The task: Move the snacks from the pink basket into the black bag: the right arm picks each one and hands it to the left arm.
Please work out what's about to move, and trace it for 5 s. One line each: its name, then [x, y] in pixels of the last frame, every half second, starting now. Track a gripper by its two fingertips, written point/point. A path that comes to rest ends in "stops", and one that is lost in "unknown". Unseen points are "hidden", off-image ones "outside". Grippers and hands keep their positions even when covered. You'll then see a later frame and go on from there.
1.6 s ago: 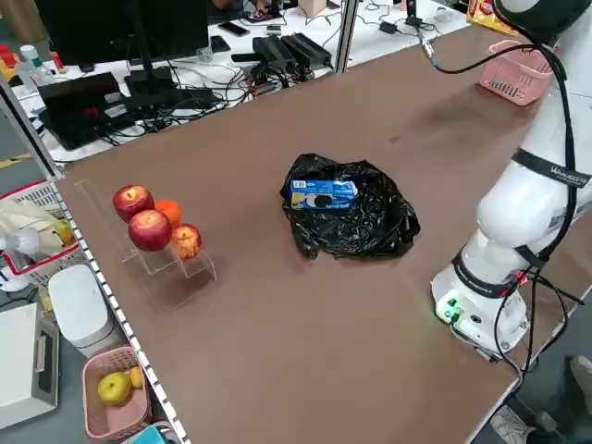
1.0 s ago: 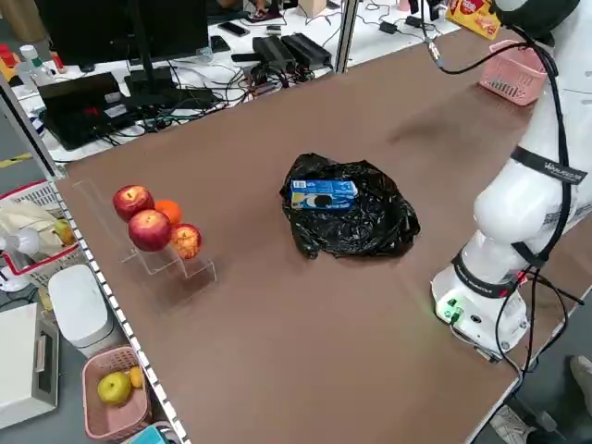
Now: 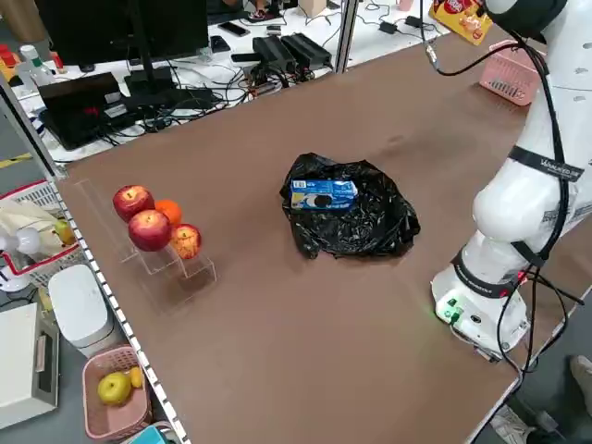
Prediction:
yellow snack bag: [461, 17] [461, 19] [461, 22] [460, 23] [460, 24] [449, 31] [435, 39] [417, 54] [386, 93] [354, 132] [346, 157]
left gripper: outside outside [446, 3]/[452, 5] [448, 10]/[454, 10] [451, 19]/[456, 16] [439, 26]/[444, 23] [425, 34]/[430, 30] [406, 48]/[412, 44] [374, 87]/[380, 83] [342, 127]/[348, 123] [330, 150]/[338, 147]

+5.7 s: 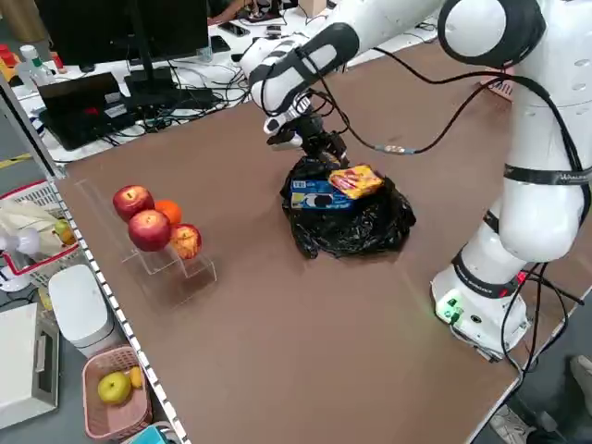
yellow snack bag: [356, 181] [370, 195] stops
left gripper: [330, 169]/[347, 166] [302, 123]/[326, 127] outside outside outside outside outside outside outside outside outside
right gripper: outside outside outside outside [519, 61]/[546, 59] [520, 63]/[544, 60] [521, 64]/[542, 62] [521, 66]/[540, 65] [521, 69]/[538, 69] [521, 72]/[536, 73] [521, 75]/[534, 76]

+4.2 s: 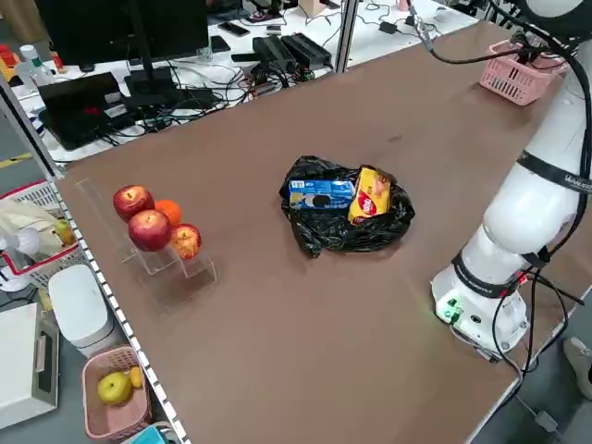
right gripper: [521, 70]/[537, 71] [521, 74]/[536, 74] [521, 77]/[534, 78] [521, 76]/[532, 77] [521, 75]/[530, 76] [520, 71]/[528, 72] [517, 65]/[525, 65] [515, 61]/[523, 59] outside outside outside

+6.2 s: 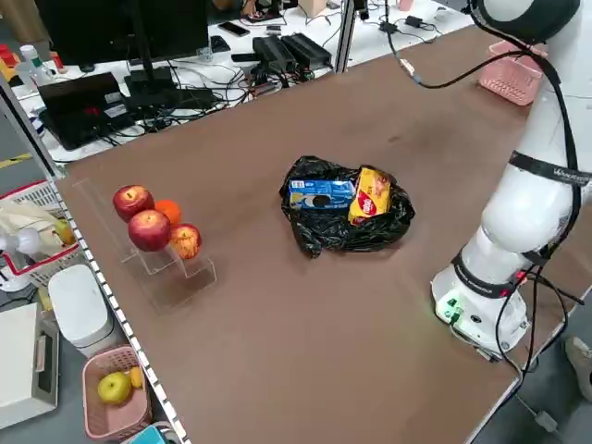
teal snack pack: hidden [498, 16] [493, 15] [484, 13] [475, 12] [474, 12] [473, 13] [473, 13] [474, 13] [473, 14] [467, 16]
left gripper: [363, 19]/[367, 15] outside outside outside outside outside outside [472, 9]/[477, 5] [473, 9]/[478, 5] [472, 9]/[478, 6] [464, 10]/[470, 7]
right gripper: outside [500, 19]/[506, 22] [495, 18]/[501, 22] [488, 17]/[493, 20] [480, 16]/[486, 19] [479, 16]/[485, 20] [479, 16]/[484, 20] [478, 17]/[484, 20] [479, 17]/[485, 21] [481, 18]/[489, 22] [487, 23]/[503, 25]

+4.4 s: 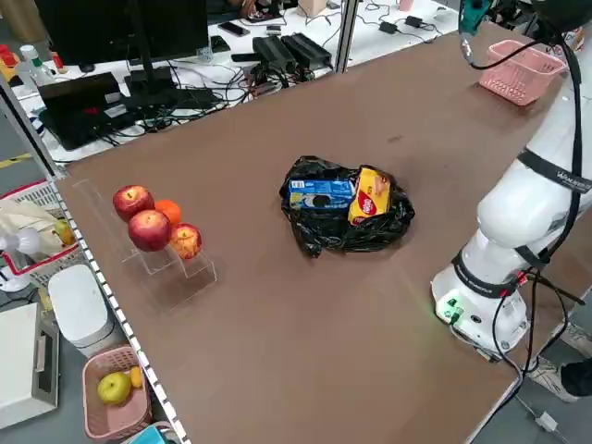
teal snack pack: [475, 14] [468, 15] [414, 39] [381, 92] [357, 151] [344, 179] [334, 200] [327, 213] stops
left gripper: [474, 8]/[479, 6] [466, 10]/[471, 7] [410, 31]/[416, 27] [376, 83]/[382, 80] [350, 143]/[357, 139] [334, 133]/[344, 126] [320, 107]/[334, 94] [316, 75]/[334, 61] [326, 38]/[348, 26] [332, 15]/[356, 5] outside
right gripper: [480, 17]/[487, 21] [485, 22]/[500, 24] outside outside outside outside outside outside outside outside outside

